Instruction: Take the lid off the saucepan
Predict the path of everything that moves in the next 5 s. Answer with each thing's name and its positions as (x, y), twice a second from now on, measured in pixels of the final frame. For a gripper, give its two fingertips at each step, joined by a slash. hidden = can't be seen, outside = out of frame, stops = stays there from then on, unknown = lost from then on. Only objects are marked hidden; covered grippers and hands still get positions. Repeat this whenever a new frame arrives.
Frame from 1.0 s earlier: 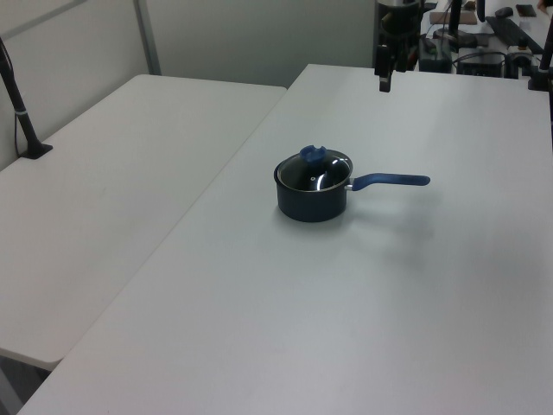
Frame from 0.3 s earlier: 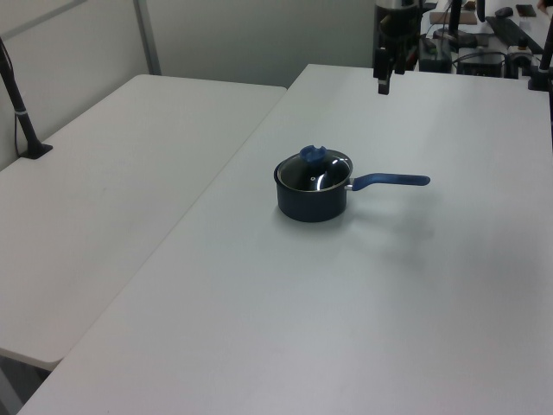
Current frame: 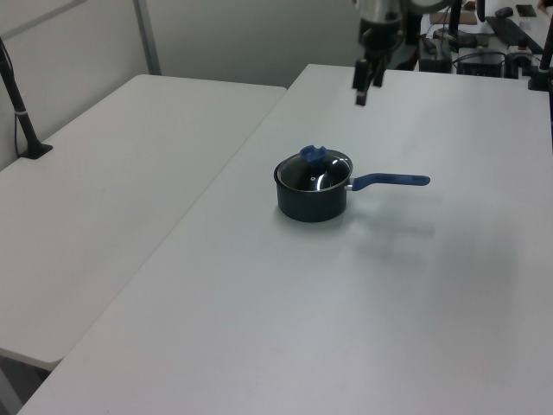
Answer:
glass lid with blue knob: (314, 169) (314, 169) (314, 169) (315, 168) (316, 167) (316, 166) (315, 167) (316, 165) (327, 156) (348, 139) (384, 143)
gripper: (377, 88)/(361, 105) (334, 123)/(317, 139) (323, 138)/(306, 155) (323, 144)/(308, 160) (320, 150)/(309, 163) (321, 148)/(308, 163) (320, 143)/(310, 162) (319, 147)/(311, 163) (318, 143)/(311, 157) (337, 117)/(331, 129) (384, 124)/(381, 137)

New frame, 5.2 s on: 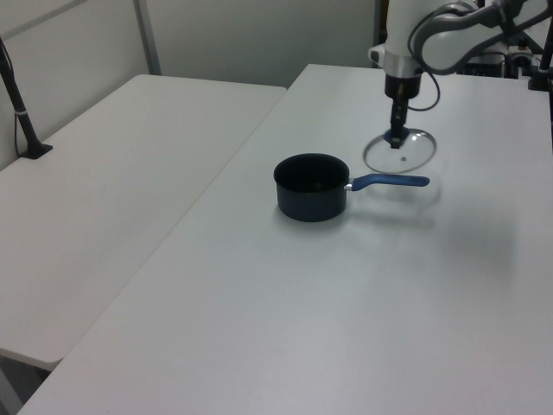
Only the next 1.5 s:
glass lid with blue knob: (399, 150) (418, 173) (413, 180) (411, 182)
gripper: (397, 134)/(395, 147) (416, 158)/(414, 171) (416, 168)/(413, 181) (411, 116)/(405, 135)

